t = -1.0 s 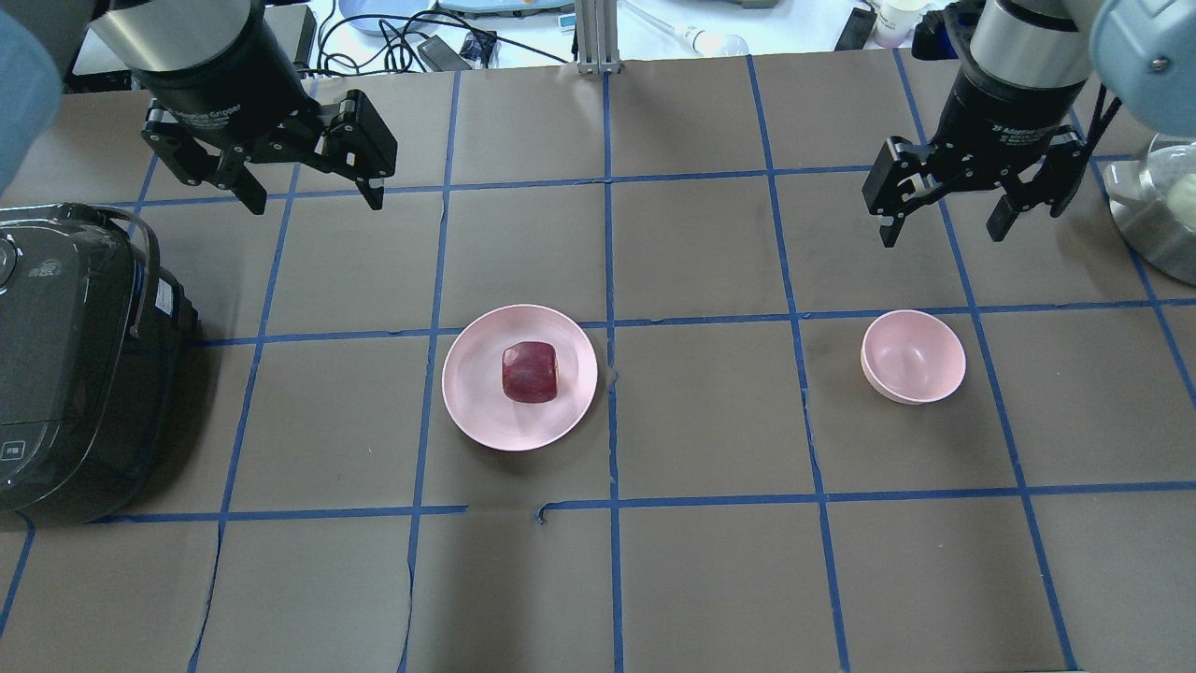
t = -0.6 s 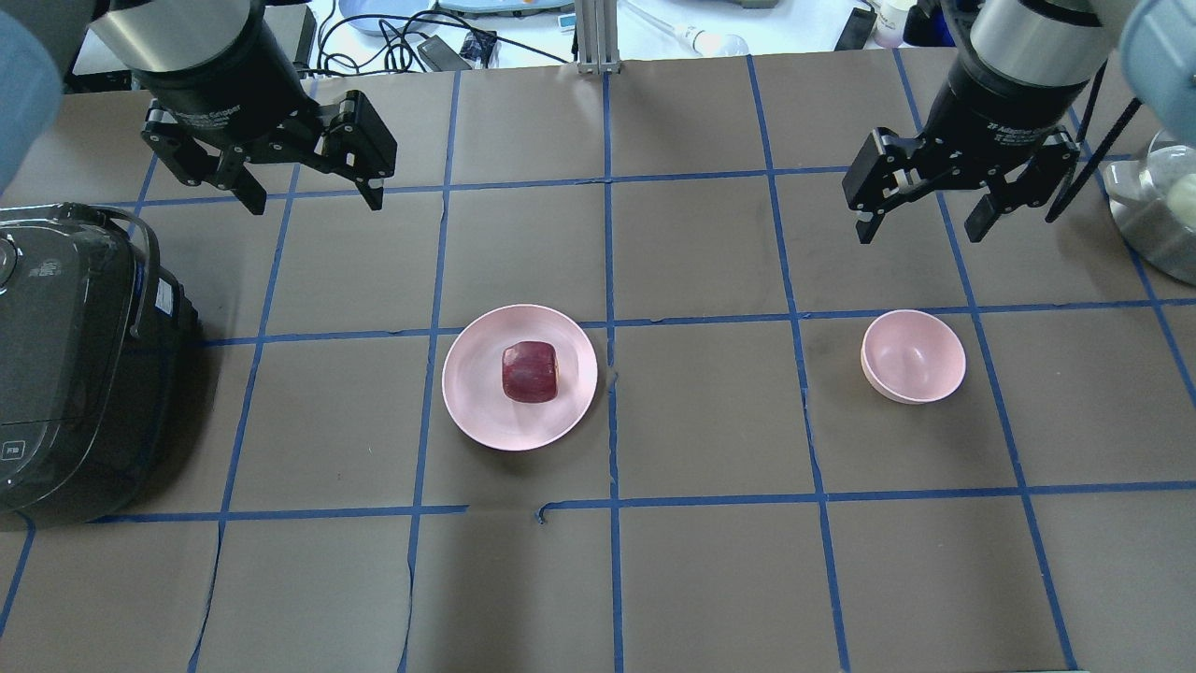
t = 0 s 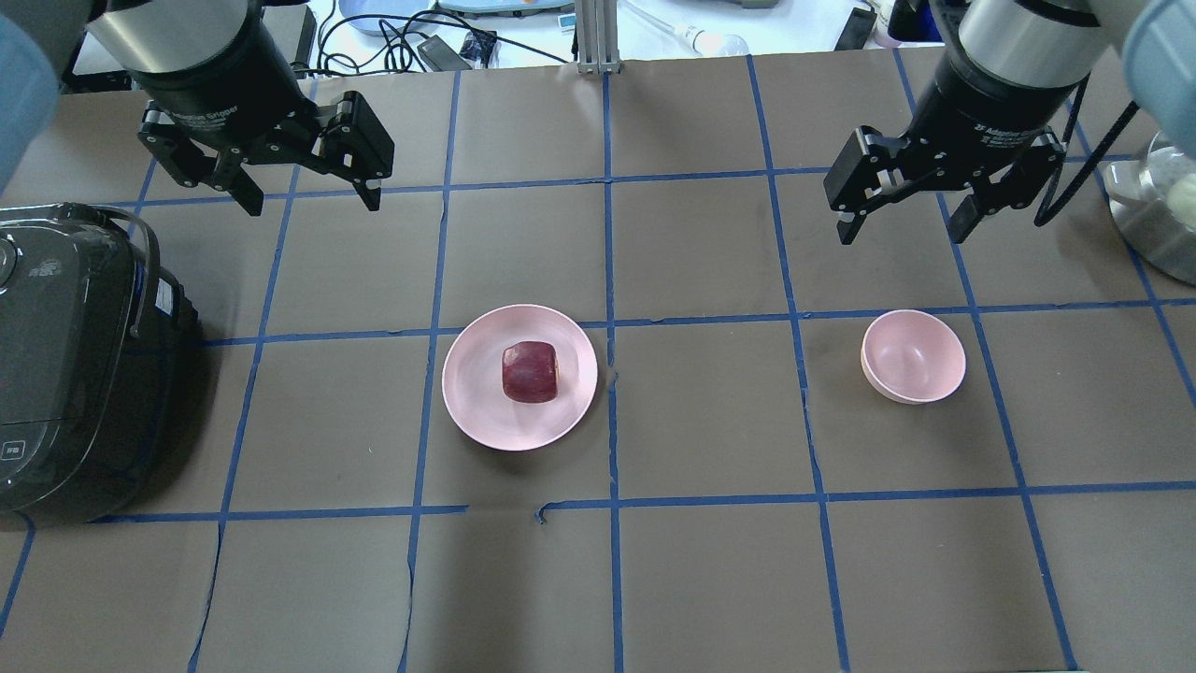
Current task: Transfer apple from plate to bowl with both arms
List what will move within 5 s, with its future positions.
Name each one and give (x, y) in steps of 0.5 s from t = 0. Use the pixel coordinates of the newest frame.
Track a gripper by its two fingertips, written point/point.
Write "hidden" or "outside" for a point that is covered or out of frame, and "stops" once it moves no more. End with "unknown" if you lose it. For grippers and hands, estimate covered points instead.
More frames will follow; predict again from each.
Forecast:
red apple: (529, 372) (529, 372) (529, 372) (529, 372) (529, 372) (529, 372) (531, 372) (535, 371) (540, 370) (540, 321) (545, 283)
small pink bowl: (912, 357) (912, 357) (912, 357) (912, 357) (912, 357) (912, 357) (912, 357) (912, 357) (912, 357) (877, 337) (823, 327)
robot's left gripper: (265, 208)/(373, 203) (263, 214)/(371, 207) (261, 215)/(370, 209) (276, 220)/(378, 214) (343, 262)/(432, 249) (431, 304)/(508, 286) (490, 334)/(558, 317) (506, 374)/(572, 361) (515, 372)/(566, 363) (513, 327)/(565, 317) (516, 281)/(571, 267)
robot's right gripper: (845, 234)/(946, 234) (836, 236)/(939, 244) (837, 246)/(941, 253) (838, 249)/(942, 256) (841, 248)/(943, 255) (923, 248)/(1014, 256) (933, 309)/(1007, 312) (910, 345)/(977, 347) (909, 368)/(954, 370) (927, 356)/(930, 356) (843, 331)/(847, 331)

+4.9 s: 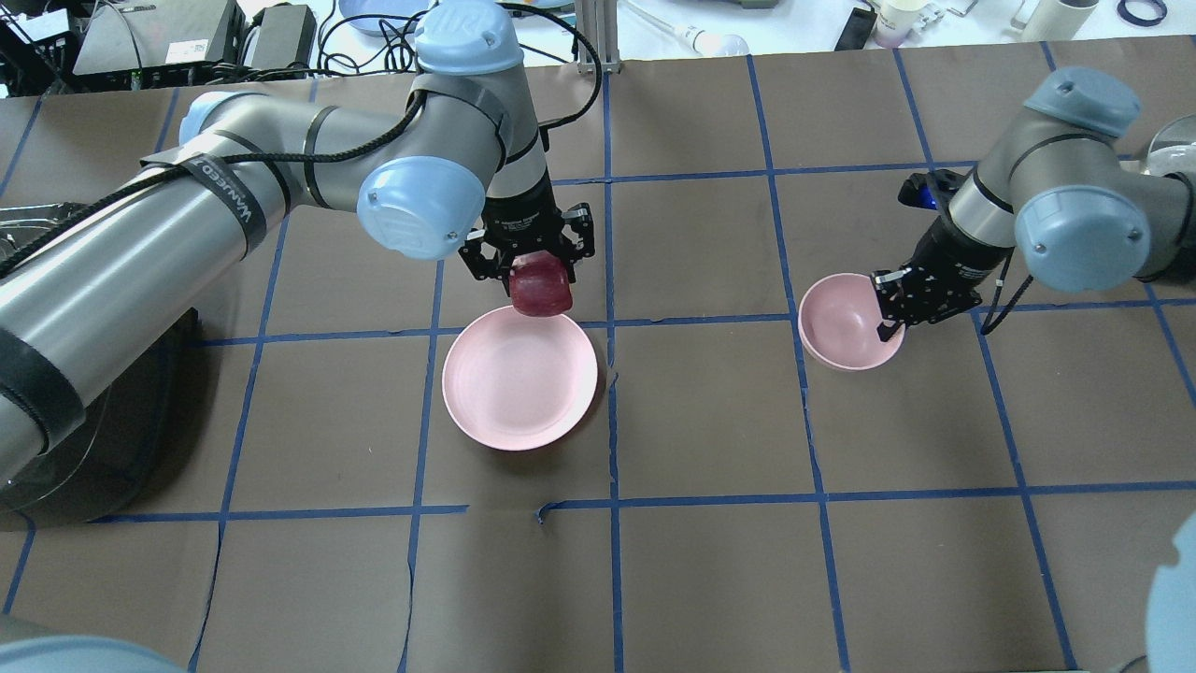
red apple: (540, 284) (557, 279) (587, 280) (640, 301) (670, 330) (695, 357) (690, 365) stops
small pink bowl: (850, 322) (752, 342) (686, 359) stops
robot's left gripper: (513, 290)/(568, 278) (521, 275)/(577, 259) (553, 292)/(606, 270) (607, 315)/(657, 285) (641, 343)/(689, 314) (665, 367)/(710, 339) (659, 376)/(712, 346) (625, 328)/(694, 301) (508, 263)/(599, 245) (334, 205)/(435, 198) (263, 191)/(364, 185)
robot's right gripper: (879, 333)/(882, 333) (752, 348)/(755, 349) (717, 373)/(720, 373) (705, 362)/(742, 368) (790, 314)/(859, 324) (884, 285)/(966, 296) (916, 246)/(1006, 255) (915, 215)/(1014, 220) (864, 211)/(965, 211) (853, 208)/(954, 209) (855, 201)/(956, 202)

